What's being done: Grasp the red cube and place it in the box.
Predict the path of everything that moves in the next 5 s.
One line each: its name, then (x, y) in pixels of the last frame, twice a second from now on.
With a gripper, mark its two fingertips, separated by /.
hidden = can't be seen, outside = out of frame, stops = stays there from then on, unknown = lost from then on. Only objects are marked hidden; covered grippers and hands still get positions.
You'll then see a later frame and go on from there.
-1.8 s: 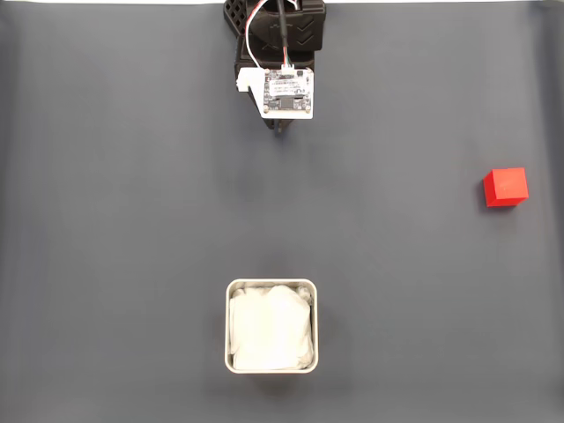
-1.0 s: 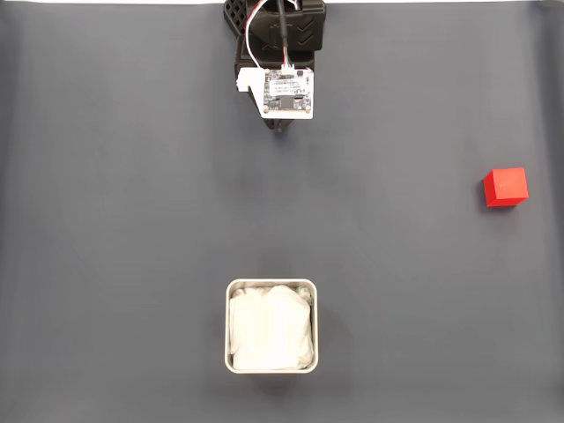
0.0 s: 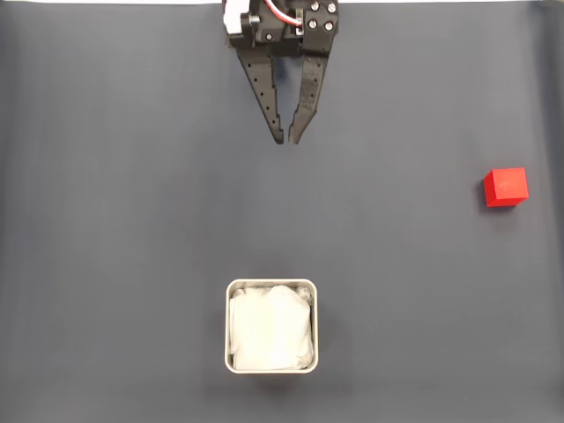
black robot gripper: (280, 143)/(293, 144) (297, 154)/(310, 154) (325, 162)/(337, 160) (387, 156)/(400, 151) (423, 150)/(436, 143) (449, 157)/(475, 135) (469, 171)/(515, 126) (474, 185)/(527, 131) (479, 194)/(530, 139) (484, 198)/(533, 145) (489, 203)/(537, 150)

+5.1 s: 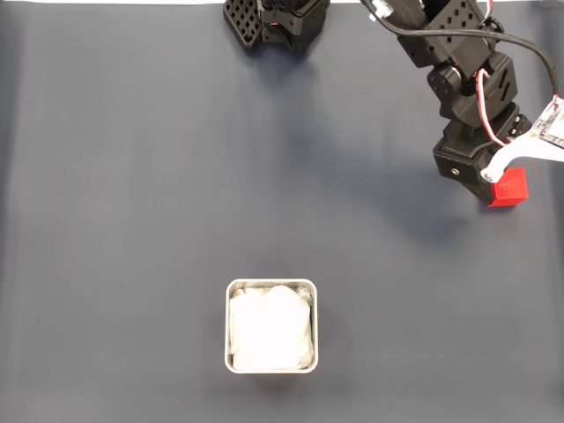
red cube: (505, 187) (505, 187) (505, 187) (505, 187) (503, 182) (501, 178) stops
black robot gripper: (490, 204)/(538, 151) (498, 211)/(546, 158) (501, 213)/(548, 160) (512, 209)/(555, 155) (505, 201)/(548, 149) (498, 194)/(542, 144) (494, 189)/(536, 141) (492, 189)/(532, 143) (490, 189)/(529, 146) (489, 190)/(519, 157) (491, 191)/(514, 164)

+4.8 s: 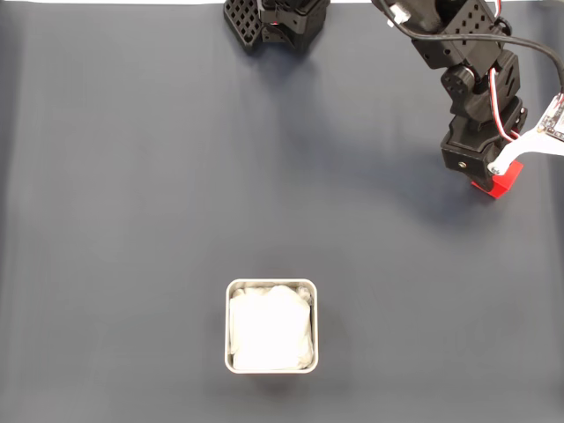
red cube: (497, 176) (502, 176) (499, 190) (491, 213) (457, 242) (407, 276) (355, 302) (320, 313) (300, 318) (279, 323) (276, 325)
black robot gripper: (489, 190)/(513, 165) (493, 191)/(517, 164) (487, 205)/(515, 177) (474, 229)/(510, 200) (437, 257)/(479, 233) (384, 288)/(432, 274) (331, 310)/(382, 305) (297, 318)/(348, 319) (276, 321)/(327, 325) (256, 324)/(306, 331) (253, 326)/(303, 333)

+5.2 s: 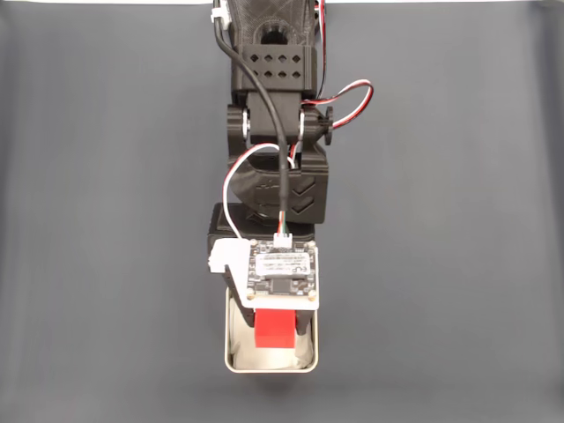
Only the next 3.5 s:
black robot gripper: (252, 327)/(301, 334) (252, 328)/(322, 329) (253, 329)/(343, 325) (253, 330)/(364, 320) (253, 331)/(366, 321) (279, 271)/(337, 265) (298, 214)/(311, 213) (283, 170)/(294, 171)

